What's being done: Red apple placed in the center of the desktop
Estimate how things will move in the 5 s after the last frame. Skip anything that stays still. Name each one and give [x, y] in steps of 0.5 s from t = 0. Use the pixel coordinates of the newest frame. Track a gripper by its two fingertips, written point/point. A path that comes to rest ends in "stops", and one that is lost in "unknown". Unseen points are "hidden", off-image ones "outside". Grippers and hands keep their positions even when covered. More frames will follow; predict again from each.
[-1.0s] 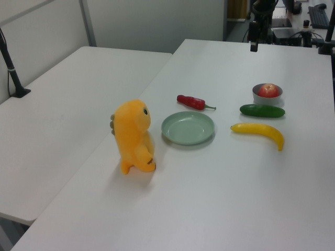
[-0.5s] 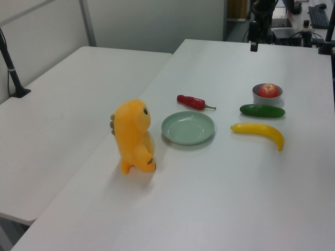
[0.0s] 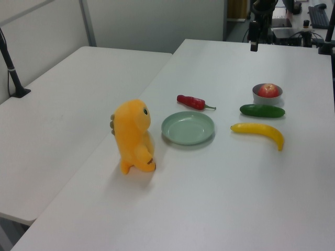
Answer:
red apple: [269, 93] [269, 93] [269, 93] [269, 93] [269, 93] [269, 93] [269, 93] [269, 93] [269, 93] [270, 92] [272, 78]
gripper: [263, 39]/[254, 50] [265, 37]/[256, 48] [272, 27]/[265, 38] [280, 35]/[275, 44] [278, 52]/[273, 62] [278, 54]/[273, 64] [273, 67]/[269, 78] [272, 79]/[269, 90] [270, 85]/[267, 95] [270, 86]/[267, 94] [272, 73]/[269, 81]

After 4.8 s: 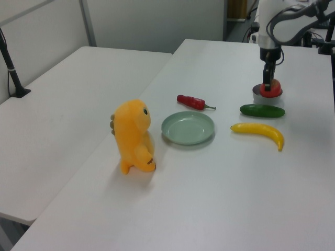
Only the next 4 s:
red apple: [271, 88] [273, 66] [270, 52] [247, 66] [228, 82] [221, 97] [221, 106] stops
gripper: [271, 82]/[268, 91] [274, 59]/[270, 67] [270, 44]/[267, 52] [251, 54]/[247, 62] [228, 75]/[222, 84] [224, 89]/[218, 98] [223, 98]/[217, 107] [221, 93]/[213, 105] [228, 74]/[220, 86]

